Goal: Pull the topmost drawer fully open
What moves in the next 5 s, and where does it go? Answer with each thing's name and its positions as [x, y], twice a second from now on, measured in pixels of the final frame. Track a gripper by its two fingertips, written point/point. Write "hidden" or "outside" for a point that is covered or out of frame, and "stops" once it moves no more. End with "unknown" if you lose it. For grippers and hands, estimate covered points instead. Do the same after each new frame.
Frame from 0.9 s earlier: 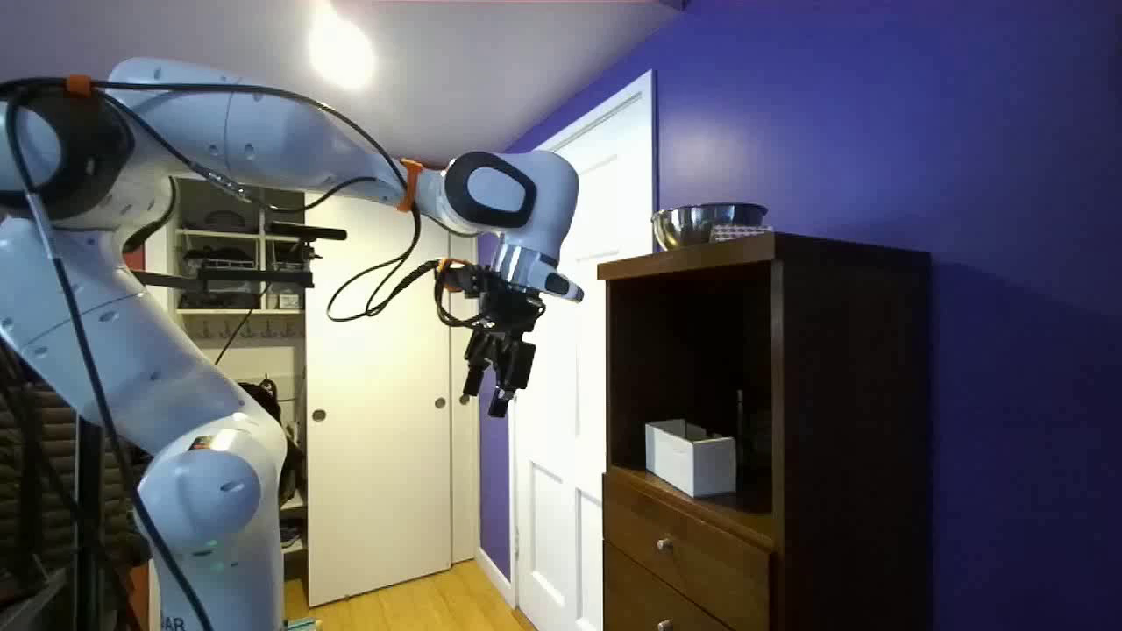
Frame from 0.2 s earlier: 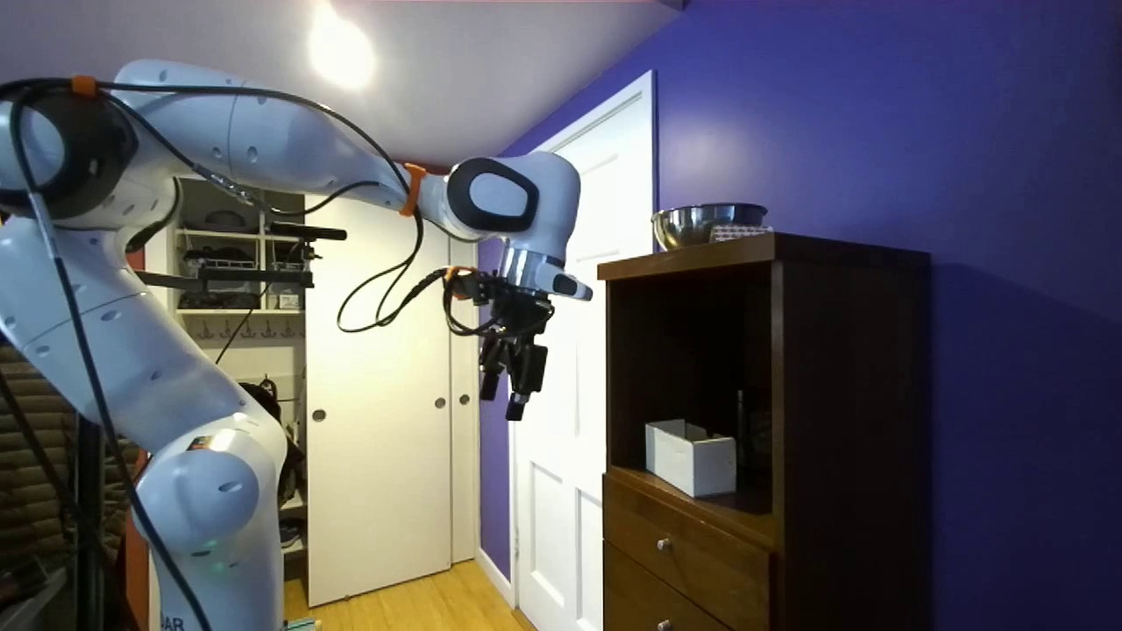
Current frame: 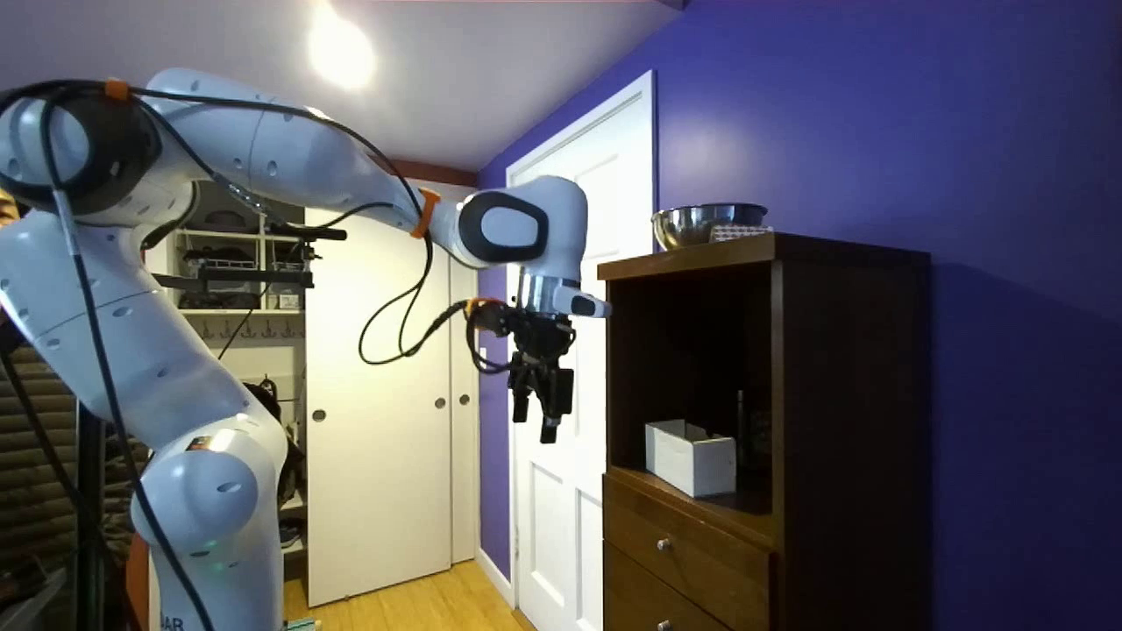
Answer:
dark wooden drawer with metal knob: [687, 552] [687, 552] [687, 552] [687, 552] [687, 552] [687, 552] [680, 555] [666, 558] stops
gripper: [549, 444]/[523, 425] [603, 526]/[576, 502] [620, 553]/[592, 527] [644, 556]/[614, 529] [662, 558]/[639, 540] [667, 559]/[655, 549] [659, 558]/[653, 554] [597, 565]/[584, 553] [589, 514]/[560, 489] [640, 476]/[604, 460] [643, 523]/[608, 502]

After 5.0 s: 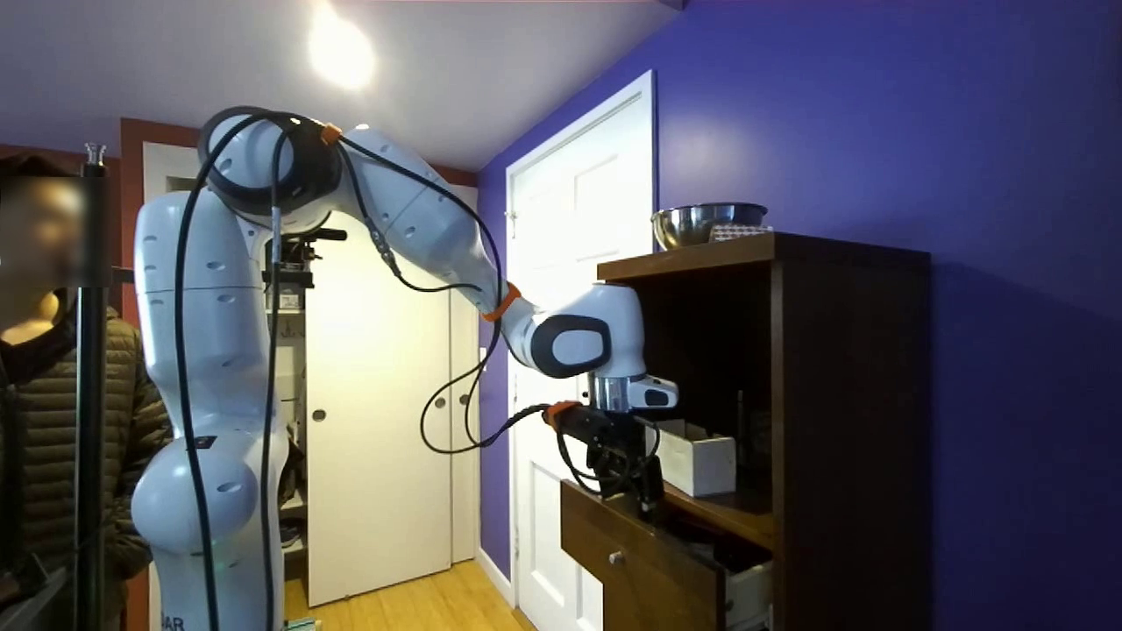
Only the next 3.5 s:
dark wooden drawer with metal knob: [657, 561] [641, 565] [631, 568] [631, 568] [624, 570] stops
gripper: [643, 523]/[608, 502] [592, 534]/[567, 507] [612, 508]/[588, 483] [612, 526]/[592, 500] [568, 553]/[553, 526] [557, 551]/[543, 523] [584, 509]/[564, 485] [554, 452]/[532, 433]

